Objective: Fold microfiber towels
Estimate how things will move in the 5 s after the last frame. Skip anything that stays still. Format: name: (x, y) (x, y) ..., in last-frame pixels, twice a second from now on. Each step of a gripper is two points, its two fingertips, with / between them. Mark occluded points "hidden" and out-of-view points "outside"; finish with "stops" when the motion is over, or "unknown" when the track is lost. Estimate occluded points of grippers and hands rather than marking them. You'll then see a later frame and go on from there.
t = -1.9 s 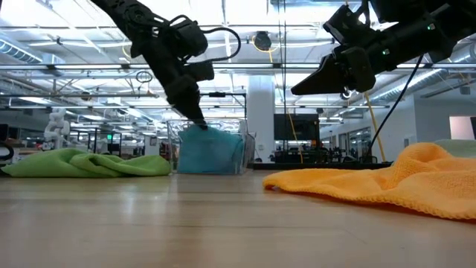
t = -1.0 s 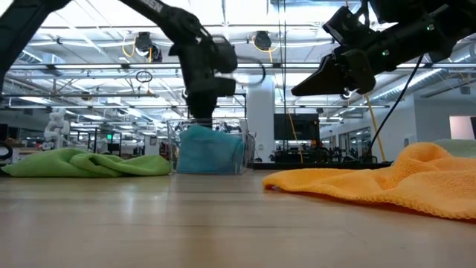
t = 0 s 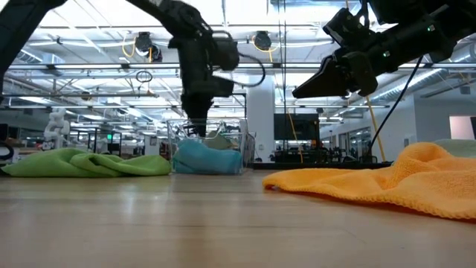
green microfiber towel: (86, 164) (86, 164) (86, 164) (86, 164) (86, 164) (86, 164) (86, 164) (87, 164) (98, 162) (127, 145) (156, 128)
robot's left gripper: (201, 137)/(201, 137) (192, 162)/(192, 162) (200, 135)/(200, 135) (211, 141)/(211, 141) (215, 154)/(215, 154) (206, 114)/(210, 114) (166, 91)/(170, 91) (104, 157)/(113, 164) (111, 172)/(112, 172) (136, 102)/(136, 101) (154, 75)/(154, 72)
robot's right gripper: (294, 95)/(293, 95) (294, 96)/(294, 95) (294, 96)/(294, 95) (294, 96)/(294, 95) (294, 96)/(294, 96) (295, 96)/(294, 96) (305, 92)/(304, 93) (323, 82)/(321, 83) (328, 90)/(326, 92) (289, 89)/(288, 93) (222, 102)/(222, 110)

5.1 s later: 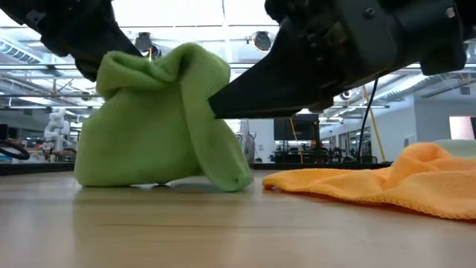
green microfiber towel: (161, 125) (180, 123) (158, 128) (175, 126) (190, 126) (192, 131) (191, 128) (189, 125) (184, 116) (181, 108) (181, 107)
robot's left gripper: (157, 76)/(157, 74) (176, 73)/(180, 67) (165, 28)/(171, 9) (172, 76)/(182, 65) (205, 87)/(216, 69) (214, 77)/(219, 66) (200, 87)/(219, 78) (203, 114)/(218, 106) (172, 31)/(172, 31) (166, 30)/(166, 29) (167, 28)/(167, 28)
robot's right gripper: (210, 106)/(213, 113) (189, 70)/(189, 72) (184, 26)/(185, 27) (183, 9)/(184, 10) (185, 22)/(186, 23) (197, 19)/(197, 19) (207, 25)/(207, 25) (207, 14)/(207, 15) (228, 56)/(228, 58) (285, 96)/(273, 107) (231, 150)/(233, 149)

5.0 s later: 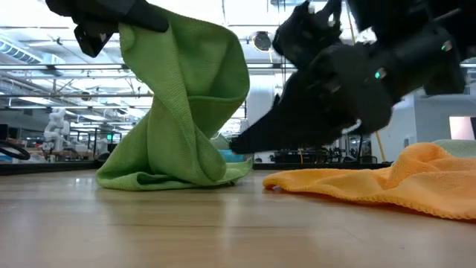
green microfiber towel: (181, 107) (180, 107) (194, 104) (212, 100) (182, 130) (197, 150) (197, 159) (193, 162) (197, 166) (201, 166) (196, 155)
robot's left gripper: (167, 28)/(167, 28) (167, 29)/(167, 27) outside outside outside (90, 111)/(90, 111) (93, 119)/(93, 119) (83, 127)/(83, 128) (61, 142)/(57, 146) (56, 143)/(56, 143) (69, 98)/(69, 99)
robot's right gripper: (231, 150)/(233, 149) (210, 181)/(214, 177) (252, 117)/(252, 117) outside (308, 41)/(308, 41) (288, 95)/(288, 95) (289, 103)/(289, 103) (301, 112)/(301, 112) (302, 113)/(302, 113) (302, 114)/(302, 114) (305, 95)/(304, 95)

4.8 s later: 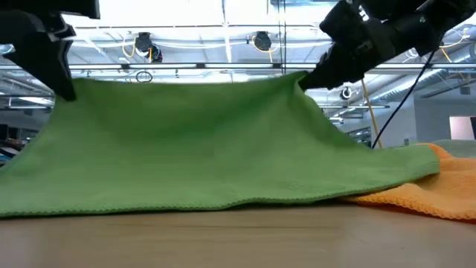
green microfiber towel: (198, 153) (194, 159) (190, 157) (191, 164) (192, 171) (195, 178) (208, 184) (208, 184) (208, 184) (199, 180) (176, 178)
robot's left gripper: (72, 98)/(72, 99) (82, 102)/(82, 102) (77, 93)/(77, 93) (58, 100)/(58, 100) (44, 103)/(42, 102) (36, 107)/(19, 99) outside (54, 150)/(47, 155) (35, 190)/(25, 193) (37, 172)/(36, 172) (17, 152)/(17, 152)
robot's right gripper: (298, 86)/(298, 86) (311, 107)/(311, 107) (337, 113)/(337, 113) (358, 106)/(357, 107) (394, 130)/(392, 132) (440, 115)/(413, 130) (450, 107)/(421, 119) (371, 123)/(357, 128) (324, 78)/(314, 85) (255, 88)/(253, 96) (179, 118)/(181, 121)

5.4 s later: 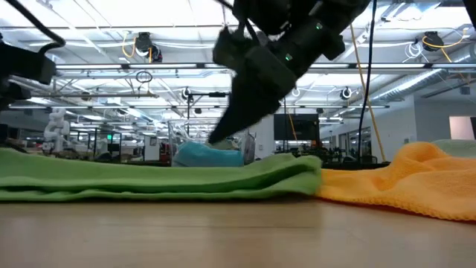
green microfiber towel: (138, 180) (104, 180) (95, 167) (86, 154) (114, 159) (143, 163) (167, 165) (171, 160) (177, 158) stops
robot's left gripper: outside outside outside (99, 86)/(99, 86) (167, 104)/(168, 103) (218, 87)/(218, 86) (240, 107)/(241, 106) (243, 100)/(244, 98) (253, 89)/(253, 89) stops
robot's right gripper: (211, 139)/(211, 141) (242, 171)/(242, 169) (224, 135)/(223, 136) (192, 63)/(192, 74) (238, 128)/(231, 129) (268, 160)/(261, 159) (260, 149)/(256, 149) (253, 153)/(249, 154) (258, 150)/(256, 154) (251, 128)/(253, 142) (243, 142)/(252, 159)

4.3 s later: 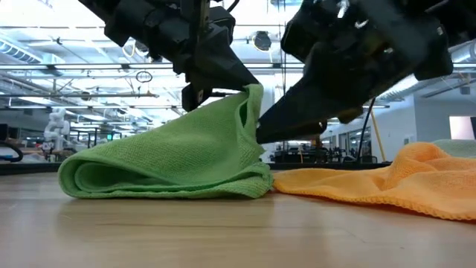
green microfiber towel: (180, 156) (178, 156) (176, 156) (176, 162) (174, 170) (174, 173) (175, 173) (175, 173) (172, 175) (167, 176) (166, 176)
robot's left gripper: (254, 87)/(254, 86) (254, 92)/(254, 91) (252, 88)/(252, 86) (239, 99)/(239, 97) (245, 104)/(248, 92) (202, 130)/(205, 115) (137, 150)/(137, 150) (163, 122)/(163, 120) (157, 179)/(157, 180) (124, 158)/(124, 158) (91, 158)/(91, 158)
robot's right gripper: (258, 130)/(254, 141) (248, 119)/(255, 140) (233, 116)/(234, 118) (235, 126)/(236, 128) (262, 149)/(266, 159) (323, 144)/(312, 160) (269, 120)/(267, 127) (255, 146)/(255, 147) (286, 140)/(277, 141) (312, 166)/(301, 166) (313, 170)/(303, 168)

